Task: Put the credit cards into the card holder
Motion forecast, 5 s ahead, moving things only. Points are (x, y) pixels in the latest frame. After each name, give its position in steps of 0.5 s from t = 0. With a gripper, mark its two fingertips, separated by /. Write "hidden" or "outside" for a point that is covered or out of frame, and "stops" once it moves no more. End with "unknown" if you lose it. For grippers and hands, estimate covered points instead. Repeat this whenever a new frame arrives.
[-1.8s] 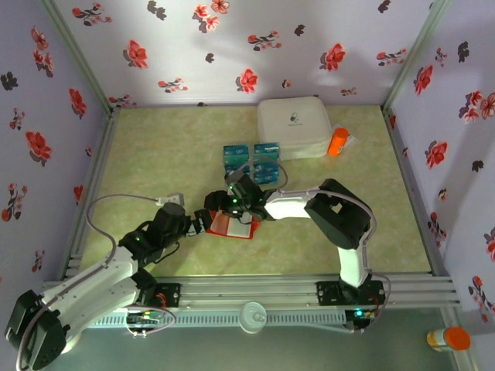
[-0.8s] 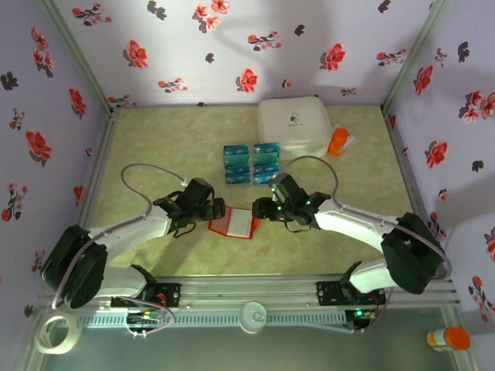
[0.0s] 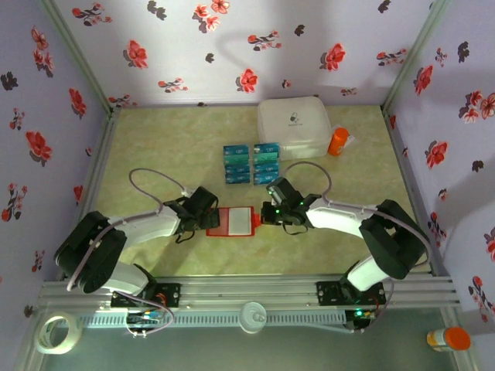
robot's left gripper: (186, 220)/(212, 217) (187, 218)/(214, 216) (191, 209)/(218, 206) (192, 206)/(218, 202) (194, 217)/(220, 213) stops
robot's right gripper: (264, 216)/(264, 216) (268, 216)/(272, 217) (262, 183)/(279, 183) (249, 176)/(263, 170) (235, 180)/(245, 171) (235, 181)/(243, 170) (235, 183)/(242, 174) (236, 182)/(242, 174) (238, 180)/(240, 176) (237, 179)/(237, 178) (228, 168)/(228, 167)

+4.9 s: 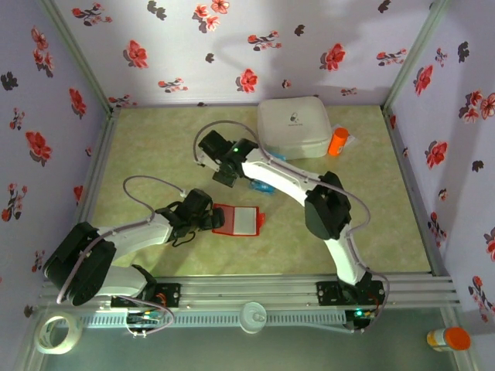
blue credit card: hidden hidden (231, 202) (229, 209) (229, 209) (232, 207) (241, 202) (242, 210) (242, 211) (240, 212) (240, 214)
robot's right gripper: (228, 171)/(228, 171) (240, 177)/(240, 177) (235, 202)/(235, 202) (233, 209)/(233, 209) (232, 209)/(233, 209) (236, 207)/(236, 207) (246, 205)/(247, 205) (245, 210)/(245, 210) (245, 213)/(245, 213) (243, 213)/(243, 213) (242, 216)/(243, 216)

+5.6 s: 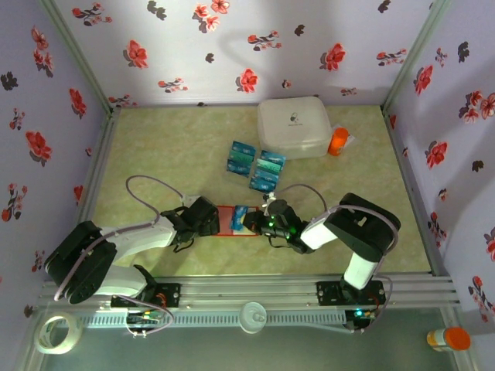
blue credit card: (239, 218) (239, 220) (237, 221) (237, 221) (237, 221) (237, 221) (228, 222) (228, 222) (226, 222) stops
robot's right gripper: (243, 220)/(243, 220) (242, 222)/(242, 222) (240, 223)/(240, 223) (236, 220)/(239, 222) (243, 213)/(247, 214) (242, 219)/(245, 219) (232, 219)/(234, 219) (237, 219)/(238, 219) (232, 219)/(233, 219) stops

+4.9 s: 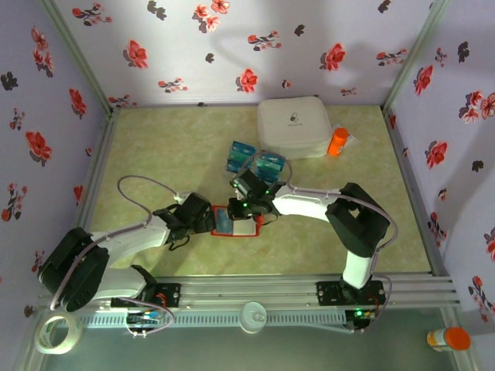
robot's left gripper: (181, 223)/(208, 219) (181, 225)/(208, 221) (181, 225)/(207, 221) (180, 224)/(207, 220) (173, 220)/(200, 214) (198, 210)/(224, 204) (210, 218)/(236, 215) (211, 219)/(238, 218) (213, 219)/(239, 218) (213, 221)/(235, 220) (213, 221)/(234, 220)
robot's right gripper: (230, 215)/(232, 214) (233, 219)/(234, 219) (231, 220)/(231, 220) (231, 219)/(232, 219) (243, 209)/(245, 209) (252, 205)/(254, 205) (251, 208)/(252, 208) (249, 212)/(249, 212) (245, 212)/(246, 212) (242, 211)/(247, 211) (242, 209)/(252, 211)

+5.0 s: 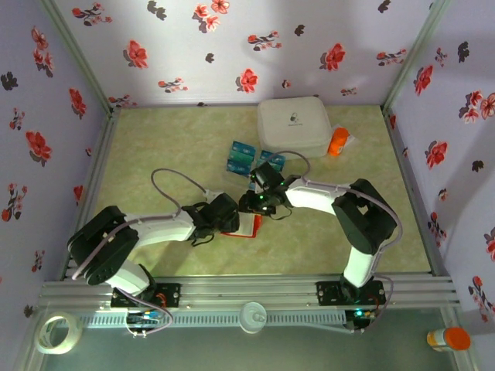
red card holder: (234, 221) (235, 221) (235, 221) (235, 222) (234, 222) (232, 226) (229, 230) stops
robot's left gripper: (213, 221)/(234, 220) (213, 221)/(234, 220) (213, 221)/(231, 220) (213, 222)/(230, 221) (213, 222)/(230, 221) (208, 216)/(232, 214) (184, 218)/(209, 211) (176, 223)/(201, 215) (174, 223)/(199, 214) (172, 224)/(197, 215) (176, 223)/(201, 214)
robot's right gripper: (242, 209)/(252, 211) (238, 207)/(248, 209) (238, 207)/(249, 211) (234, 205)/(245, 209) (232, 205)/(242, 210) (227, 207)/(238, 212) (214, 207)/(225, 211) (206, 208)/(216, 213) (198, 209)/(209, 215) (196, 209)/(206, 215) (218, 188)/(229, 192)

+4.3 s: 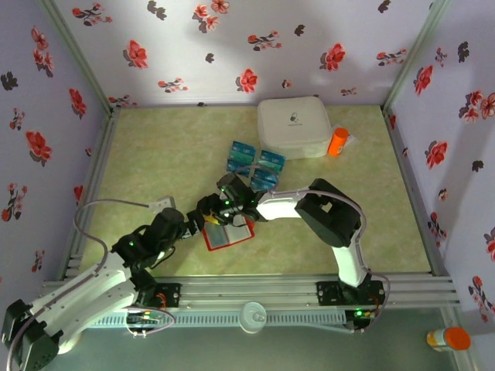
red card holder: (228, 231) (228, 231) (228, 230) (228, 230) (229, 229) (236, 223) (244, 221) stops
blue credit card: (216, 234) (216, 234) (216, 234) (216, 233) (217, 232) (224, 223) (231, 221) stops
robot's left gripper: (173, 224)/(197, 215) (173, 224)/(198, 215) (185, 214)/(211, 206) (197, 218)/(224, 216) (187, 229)/(215, 226) (193, 227)/(220, 225) (196, 224)/(223, 222) stops
robot's right gripper: (197, 212)/(207, 218) (203, 196)/(213, 201) (241, 200)/(254, 201) (246, 211)/(259, 211) (250, 212)/(251, 212) (263, 214)/(263, 214) (268, 210)/(274, 211) (264, 178)/(274, 178) (262, 179)/(271, 177) (261, 181)/(267, 178) (261, 182)/(266, 179)

